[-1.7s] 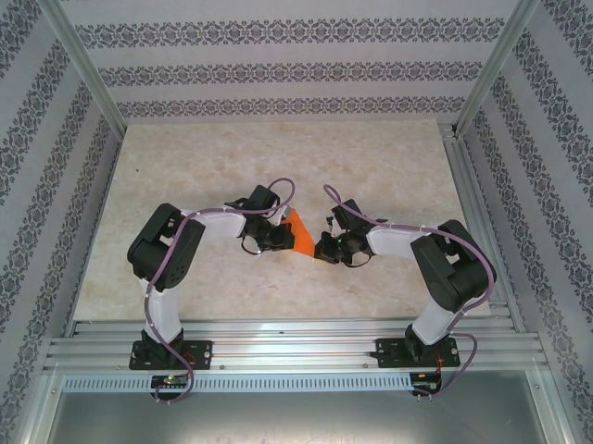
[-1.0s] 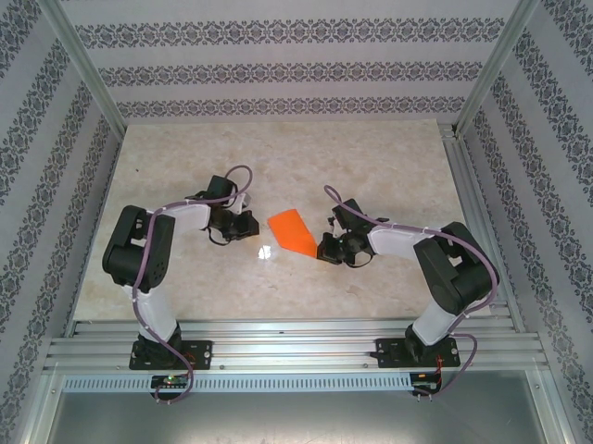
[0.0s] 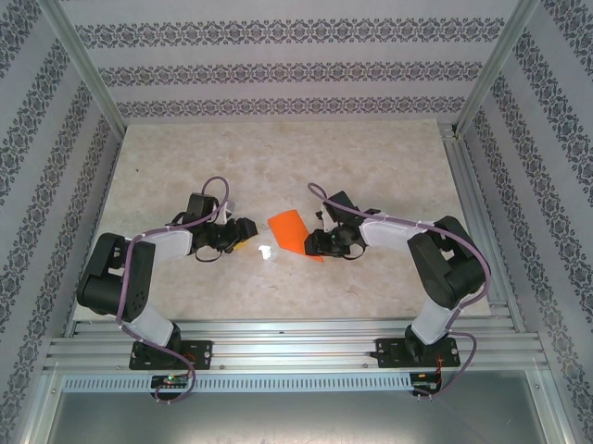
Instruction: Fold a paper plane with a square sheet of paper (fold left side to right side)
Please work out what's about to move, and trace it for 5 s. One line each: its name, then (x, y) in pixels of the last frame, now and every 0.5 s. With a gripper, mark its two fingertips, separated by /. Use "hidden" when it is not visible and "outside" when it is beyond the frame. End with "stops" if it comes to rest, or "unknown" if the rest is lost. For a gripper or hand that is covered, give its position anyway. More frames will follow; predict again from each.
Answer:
robot's left gripper: (248, 242)/(259, 233) (259, 243)/(270, 235) (265, 246)/(276, 239) (266, 246)/(277, 239) (275, 243)/(285, 237) (279, 241)/(285, 236) (284, 237)/(284, 237) stops
robot's right gripper: (307, 253)/(319, 254) (306, 259)/(318, 260) (302, 245)/(310, 246) (304, 244)/(304, 244) (308, 244)/(308, 244) (308, 244)/(308, 244) (309, 239)/(317, 240) (292, 254)/(303, 249) (293, 256)/(304, 248) (294, 254)/(301, 250) (292, 250)/(301, 245)

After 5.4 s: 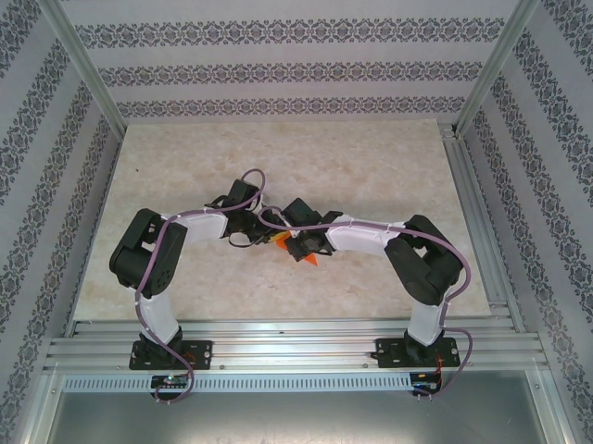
robot's left gripper: (283, 235)/(287, 232) (262, 225)/(271, 218) (275, 227)/(277, 225) (287, 234)/(287, 234) (285, 235)/(285, 235) (285, 236)/(285, 235) (285, 236)/(285, 235) (285, 236)/(285, 235) (285, 236)/(285, 236) (284, 236)/(285, 236) (278, 228)/(287, 220)
robot's right gripper: (295, 248)/(297, 247) (299, 248)/(299, 248) (298, 247)/(298, 247) (298, 248)/(298, 248) (298, 244)/(301, 243) (292, 235)/(298, 234) (295, 234)/(298, 234) (297, 233)/(301, 233) (300, 235)/(301, 235) stops

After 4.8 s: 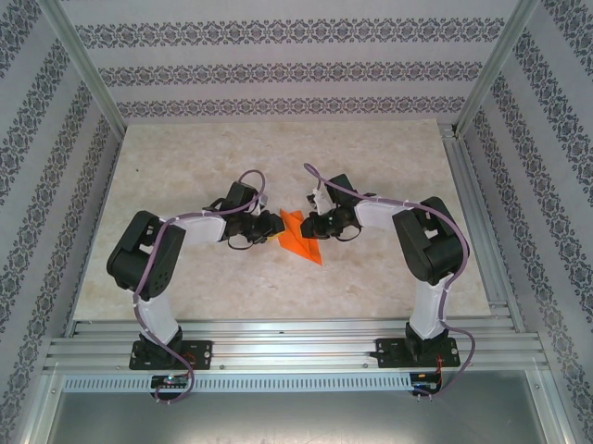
orange folded paper: (299, 235) (297, 236) (292, 239) stops
robot's left gripper: (280, 235)/(285, 231) (277, 221)/(290, 209) (276, 235)/(289, 223) (277, 233)/(289, 221) (281, 228)/(285, 224) (280, 228)/(283, 226) (266, 227)/(271, 223) (279, 234)/(280, 233) (278, 239)/(279, 239) stops
robot's right gripper: (300, 236)/(302, 236) (298, 239)/(300, 239) (294, 240)/(296, 240) (286, 241)/(288, 241) (288, 243)/(290, 242) (288, 244)/(291, 243) (289, 242)/(289, 242) (289, 242)/(289, 242) (293, 240)/(293, 240) (291, 240)/(294, 240) (304, 234)/(313, 234)

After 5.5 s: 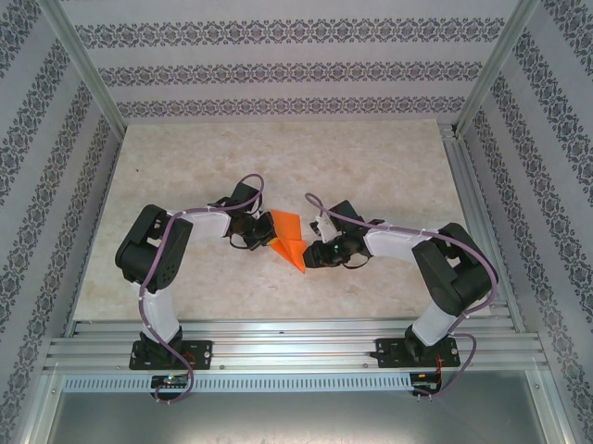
robot's left gripper: (279, 239)/(279, 239) (278, 240)/(280, 239) (278, 243)/(283, 238) (285, 246)/(291, 240) (285, 248)/(292, 240) (285, 249)/(295, 238) (284, 249)/(296, 237) (287, 244)/(291, 241) (285, 245)/(285, 244) stops
robot's right gripper: (304, 264)/(311, 264) (300, 262)/(306, 261) (300, 262)/(306, 261) (299, 262)/(305, 261) (299, 262)/(306, 261) (299, 262)/(306, 261) (299, 262)/(306, 261) (299, 262)/(305, 261) (302, 251)/(307, 251) (294, 259)/(295, 260) (292, 260)/(293, 260)

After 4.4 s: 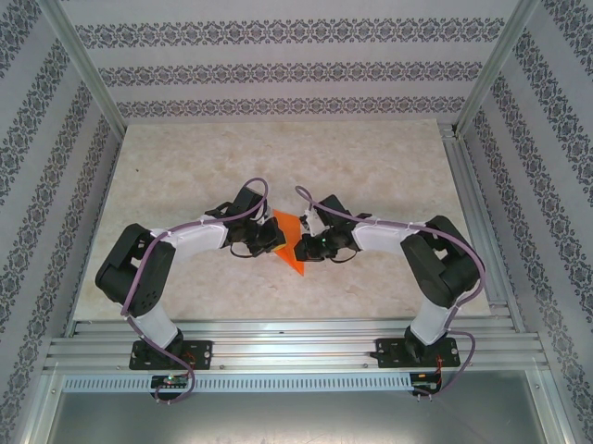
robot's left gripper: (284, 245)/(285, 245) (286, 245)/(286, 245) (284, 244)/(284, 244) (283, 246)/(283, 245) (284, 245)/(284, 245) (286, 243)/(286, 243) (286, 241)/(287, 241) (288, 238)/(288, 238) (290, 236)/(290, 236) stops
robot's right gripper: (295, 258)/(296, 258) (292, 260)/(293, 260) (295, 256)/(296, 256) (293, 251)/(295, 251) (292, 250)/(294, 251) (294, 247)/(297, 247) (300, 259)/(301, 259) (299, 263)/(300, 263) (299, 245)/(306, 244) (293, 252)/(300, 251) (295, 250)/(297, 250)

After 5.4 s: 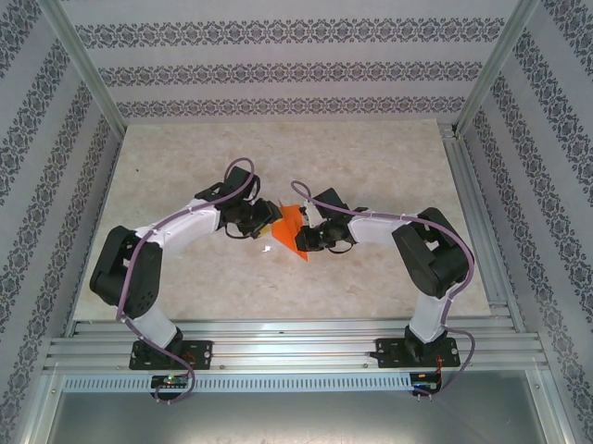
robot's left gripper: (270, 230)/(280, 221) (282, 229)/(283, 229) (285, 232)/(285, 231) (285, 232)/(285, 232) (285, 232)/(285, 232) (285, 232)/(285, 232) (284, 232)/(285, 232) (272, 237)/(276, 233) (280, 193)/(280, 193) (293, 197)/(293, 196) (297, 209)/(297, 208)

